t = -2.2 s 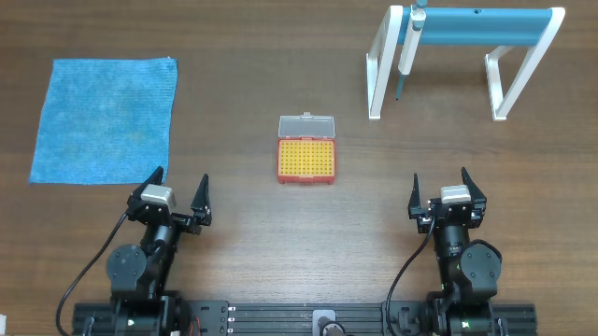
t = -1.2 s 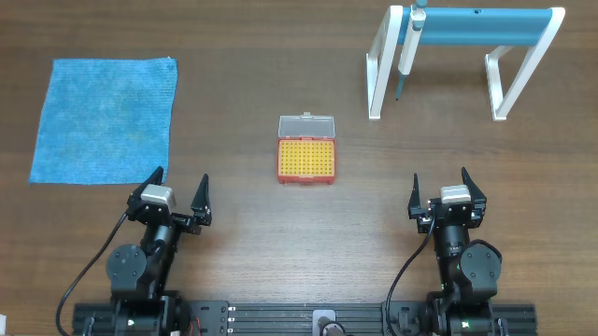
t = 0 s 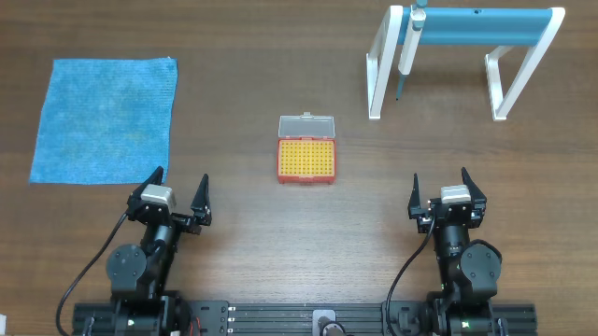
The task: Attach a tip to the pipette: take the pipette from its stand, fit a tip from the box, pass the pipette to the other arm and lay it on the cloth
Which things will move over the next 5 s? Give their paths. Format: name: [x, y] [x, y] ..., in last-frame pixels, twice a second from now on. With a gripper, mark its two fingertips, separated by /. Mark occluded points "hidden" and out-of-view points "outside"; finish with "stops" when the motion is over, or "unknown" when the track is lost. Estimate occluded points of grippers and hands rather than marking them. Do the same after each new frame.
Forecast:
right gripper: [416, 173]/[463, 167] [416, 173]/[463, 167] [416, 173]/[463, 167] [415, 173]/[462, 167] [414, 173]/[461, 168] [412, 150]/[458, 144] [405, 101]/[451, 96] [400, 66]/[445, 64] [400, 51]/[443, 53] [399, 46]/[439, 47] [405, 45]/[435, 47]

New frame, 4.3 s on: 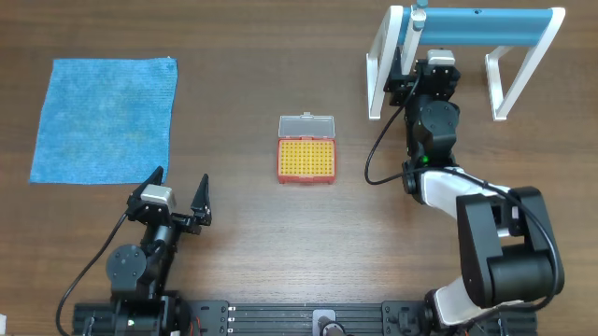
white and blue pipette: [411, 45] [417, 44] [422, 43] [425, 43] [424, 41] [403, 52] [352, 83] [301, 114] [297, 116] stops
right gripper: [397, 46]/[440, 48] [403, 45]/[436, 47] [409, 45]/[432, 47] [412, 45]/[431, 47] [411, 45]/[432, 46] [389, 56]/[410, 56] [337, 86]/[359, 83] [284, 117]/[307, 111] [282, 120]/[305, 115] stops

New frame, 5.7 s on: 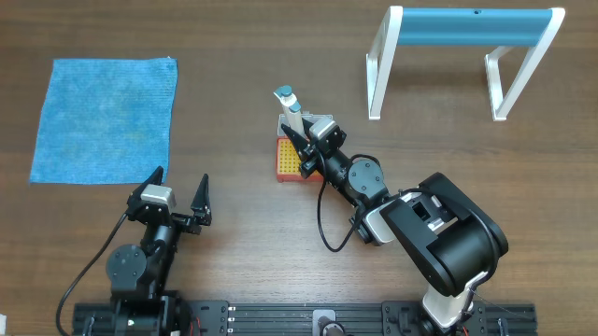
white and blue pipette: [294, 119] [299, 115] [305, 107] [297, 127] [319, 129] [321, 133] [317, 142] [309, 155] [304, 163] [296, 172] [299, 169]
yellow pipette tip: hidden hidden hidden [317, 183] [316, 196] [310, 217] [307, 234] [308, 250] [308, 261] [306, 271] [308, 264]
left gripper: [161, 167]/[206, 174] [161, 167]/[206, 174] [161, 167]/[206, 174] [161, 167]/[206, 174] [161, 167]/[206, 174] [192, 177]/[210, 173] [214, 172]/[214, 161] [256, 154]/[259, 154] [300, 143]/[303, 157] [306, 143]/[308, 154] [311, 142]/[310, 151]
right gripper: [281, 124]/[303, 119] [284, 118]/[307, 113] [288, 106]/[313, 103] [281, 139]/[306, 126] [298, 147]/[328, 136] [300, 148]/[326, 141] [296, 157]/[318, 151] [290, 173]/[309, 164] [286, 182]/[304, 171] [280, 191]/[299, 179] [278, 196]/[299, 174]

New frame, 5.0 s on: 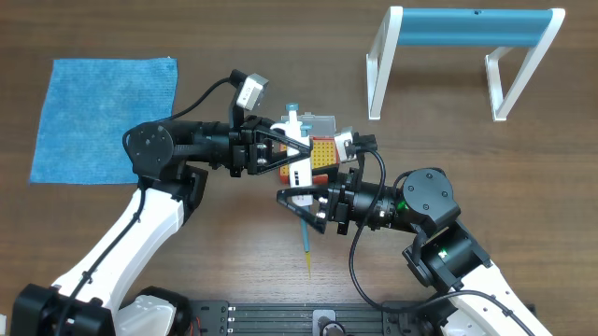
white and blue pipette: [299, 169] [295, 159] [285, 145] [270, 144] [213, 148] [169, 143] [131, 135] [99, 128] [94, 126] [90, 124] [91, 121]
yellow pipette tip: [308, 264] [309, 250] [309, 230] [298, 219] [246, 224] [197, 220] [151, 212] [115, 205] hidden hidden hidden
left gripper: [311, 142]/[310, 151] [304, 133]/[304, 140] [288, 117]/[291, 122] [269, 115]/[274, 120] [209, 119]/[218, 126] [164, 115]/[175, 121] [124, 110]/[138, 113] [92, 105]/[107, 106] [87, 103]/[103, 104] [82, 102]/[98, 102] [83, 100]/[99, 100]
right gripper: [278, 196]/[299, 174] [303, 192]/[319, 166] [348, 174]/[356, 152] [377, 154]/[393, 154] [413, 164]/[430, 141] [421, 167]/[438, 137] stops

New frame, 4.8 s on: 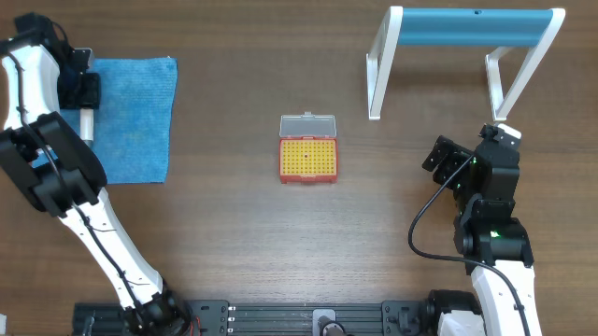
left gripper: [79, 101]/[95, 101] [85, 101]/[101, 101] [89, 103]/[105, 103] [88, 103]/[108, 103] [80, 94]/[109, 94] [64, 72]/[103, 74] [80, 90]/[124, 93] [118, 134]/[163, 139] [155, 178]/[202, 186] [164, 199]/[211, 209] [174, 201]/[220, 212]
right gripper: [422, 167]/[440, 136] [422, 167]/[440, 136] [422, 167]/[440, 136] [422, 167]/[440, 136] [422, 167]/[440, 136] [422, 167]/[440, 136] [429, 161]/[455, 139] [441, 152]/[481, 143] [453, 143]/[506, 147] [454, 168]/[511, 179] [447, 183]/[502, 196]

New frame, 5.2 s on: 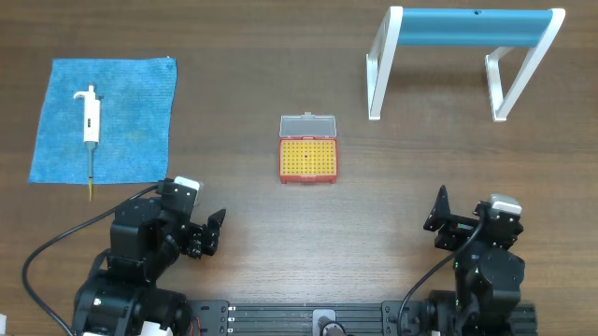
left gripper: [179, 199]/[225, 209] [179, 200]/[225, 210] [174, 191]/[223, 203] [163, 172]/[216, 183] [157, 165]/[211, 175] stops
right gripper: [443, 185]/[495, 197] [434, 206]/[477, 210] [431, 215]/[467, 214] [431, 215]/[467, 214] [431, 215]/[467, 214] [430, 211]/[469, 210] [426, 191]/[475, 193] [423, 176]/[479, 180] [423, 170]/[476, 174] stops

